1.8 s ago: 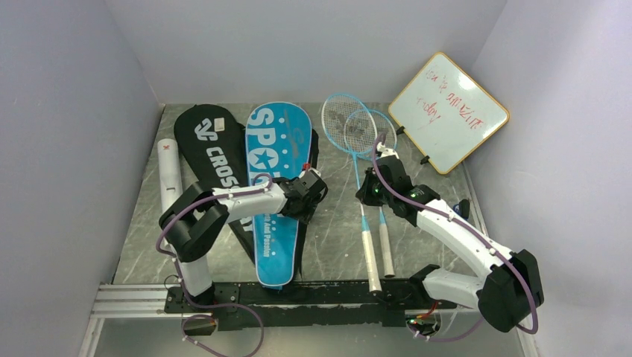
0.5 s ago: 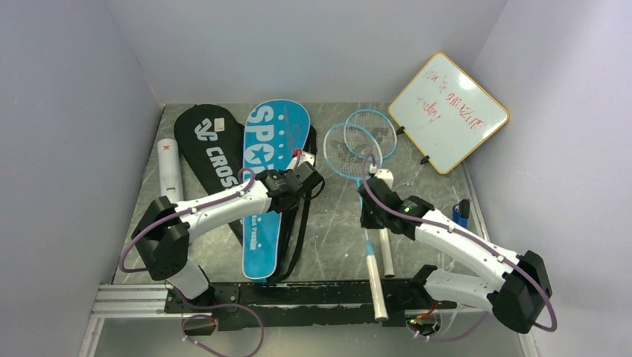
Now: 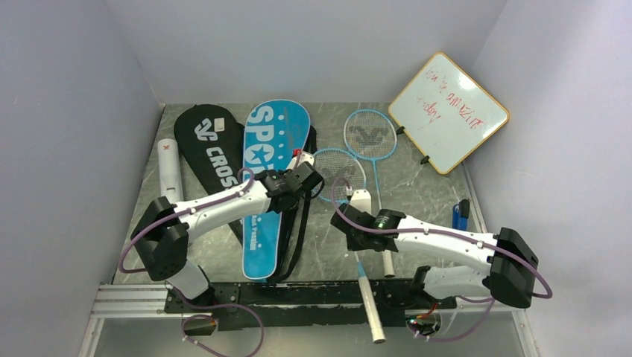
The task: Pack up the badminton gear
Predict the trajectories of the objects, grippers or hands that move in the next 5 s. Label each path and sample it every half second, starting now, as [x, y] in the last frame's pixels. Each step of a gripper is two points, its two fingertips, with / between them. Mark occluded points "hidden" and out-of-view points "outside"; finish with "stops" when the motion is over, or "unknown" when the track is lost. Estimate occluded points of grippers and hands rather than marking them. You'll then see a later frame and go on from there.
blue SPORT racket bag: [275, 183] [275, 184] [273, 186] [274, 188] [280, 193] [285, 199] [300, 206] [304, 213] [307, 215] [310, 207] [314, 192]
blue badminton racket: [354, 239] [337, 236] [328, 234] [327, 233] [325, 229] [322, 226] [325, 209] [325, 216] [325, 217] [329, 208] [331, 197]
robot's left gripper: [284, 198]/[284, 198] [284, 199]/[285, 199] [273, 203]/[289, 209] [266, 212]/[291, 222] [278, 217]/[278, 217] [287, 222]/[287, 222] [302, 236]/[302, 237] [311, 251]/[312, 251] [315, 256]/[315, 256] [321, 245]/[322, 246] [325, 229]/[326, 229]
robot's right gripper: [353, 241]/[354, 241] [334, 239]/[335, 239] [324, 234]/[325, 234] [324, 235]/[324, 234] [323, 233]/[323, 233] [319, 223]/[320, 222] [326, 205]/[327, 205] [320, 202]/[327, 204] [329, 219]/[340, 221] [342, 249]/[355, 249] [343, 251]/[349, 251]

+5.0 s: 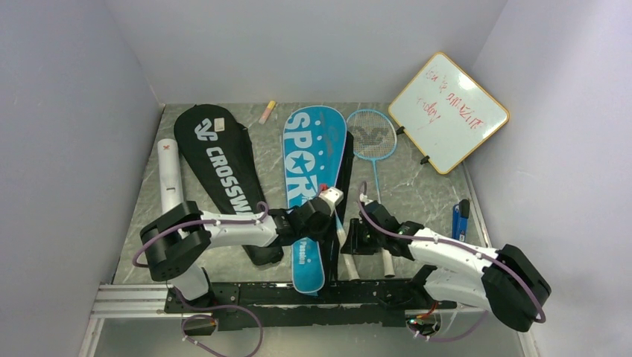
blue SPORT racket bag: [314, 192] [313, 192] [316, 191] [318, 190] [327, 189] [333, 186] [326, 183] [319, 180] [314, 179] [309, 178] [305, 178]
blue badminton racket: [331, 197] [327, 195] [328, 194] [329, 193] [335, 194] [340, 191] [334, 187] [328, 183] hidden hidden hidden
robot's left gripper: [325, 229]/[326, 229] [328, 228]/[328, 228] [332, 229]/[333, 229] [329, 227]/[329, 227] [338, 228]/[339, 228] [321, 221]/[337, 228] [285, 224]/[291, 225] [280, 228]/[281, 229] [292, 227]/[292, 227] [295, 232]/[295, 232] [287, 232]/[287, 232]
robot's right gripper: [343, 251]/[349, 251] [331, 246]/[336, 246] [332, 245]/[337, 246] [332, 241]/[338, 242] [330, 246]/[336, 248] [328, 234]/[333, 236] [326, 228]/[331, 230] [325, 230]/[330, 231] [319, 231]/[324, 233] [309, 231]/[314, 233] [312, 224]/[324, 227]

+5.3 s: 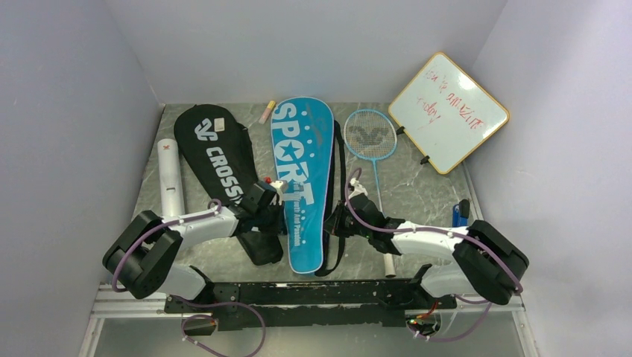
blue badminton racket: [377, 187] [377, 187] [377, 187] [377, 187] [377, 187] [376, 188] [372, 193] [369, 198] [375, 201] [385, 194] [379, 198]
robot's left gripper: [286, 232]/[286, 232] [288, 232]/[288, 232] [288, 232]/[288, 232] [277, 225]/[278, 225] [292, 217]/[304, 222] [312, 218]/[332, 229] [313, 212]/[332, 222] [306, 210]/[312, 213] [299, 202]/[300, 203] [292, 185]/[293, 185] [291, 183]/[292, 183]
robot's right gripper: [322, 226]/[323, 226] [310, 233]/[311, 233] [299, 236]/[299, 236] [330, 226]/[331, 226] [363, 205]/[386, 212] [373, 219]/[394, 228] [375, 228]/[382, 231] [368, 238]/[375, 241] [376, 234]/[384, 236] [392, 218]/[400, 220] [393, 223]/[401, 223]

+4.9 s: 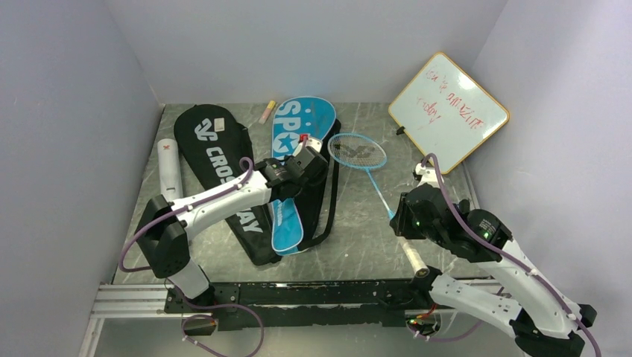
blue badminton racket: [380, 197] [370, 203] [352, 213] [339, 220] [336, 219] [341, 223] [347, 232] [350, 236] [353, 229] [346, 219] [336, 208]
robot's left gripper: [292, 183]/[292, 183] [292, 183]/[293, 183] [294, 189]/[295, 190] [295, 195]/[295, 195] [295, 195]/[295, 195] [295, 195]/[296, 195] [296, 190]/[297, 191] [297, 189]/[297, 190] [297, 189]/[298, 190] [298, 190]/[299, 191] [301, 205]/[302, 206]
robot's right gripper: [393, 223]/[402, 223] [393, 219]/[401, 218] [361, 252]/[368, 251] [342, 252]/[354, 250] [332, 230]/[342, 229] [340, 227]/[341, 227] [347, 237]/[348, 237] [351, 240]/[352, 240] [353, 230]/[354, 230] [349, 225]/[350, 225] [330, 211]/[330, 211]

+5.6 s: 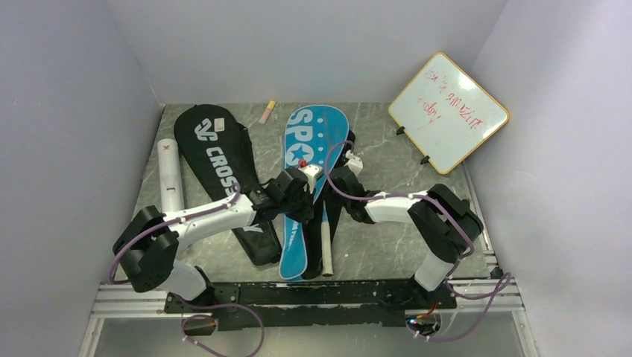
robot's left gripper: [312, 216]/[313, 216] [309, 220]/[316, 223] [302, 214]/[319, 221] [274, 228]/[291, 231] [282, 238]/[292, 240] [290, 240]/[297, 241] [291, 241]/[297, 242] [289, 233]/[296, 235] [317, 235]/[322, 238] [324, 234]/[328, 237] [314, 233]/[322, 238]
robot's right gripper: [320, 189]/[325, 190] [324, 199]/[337, 203] [326, 248]/[340, 247] [328, 262]/[338, 262] [326, 260]/[331, 260] [321, 256]/[326, 256] [315, 254]/[324, 255] [335, 243]/[353, 245] [342, 210]/[355, 214] [334, 204]/[341, 207] [336, 202]/[336, 202]

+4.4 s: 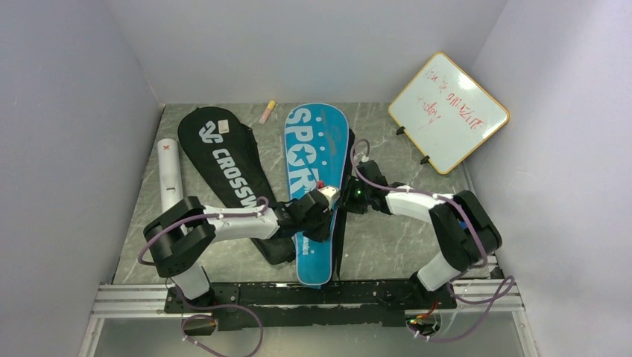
blue SPORT racket bag: [317, 187] [315, 185] [317, 185] [317, 188] [315, 197] [322, 202] [323, 205] [323, 206] [327, 203] [334, 197] [331, 190]
robot's left gripper: [324, 234]/[328, 237] [316, 234]/[323, 238] [316, 227]/[339, 243] [322, 231]/[331, 236] [306, 244]/[307, 245] [305, 249]/[306, 249] [304, 255]/[304, 255] [305, 255]/[305, 256] [305, 256]/[305, 256] [307, 230]/[308, 231] [274, 205]/[285, 213]
robot's right gripper: [336, 205]/[344, 208] [335, 203]/[336, 203] [335, 192]/[335, 192] [330, 197]/[330, 197] [347, 171]/[356, 174] [371, 163]/[379, 165] [375, 167]/[387, 172] [358, 159]/[372, 171] [356, 165]/[360, 168] [381, 154]/[381, 154] [375, 177]/[375, 177]

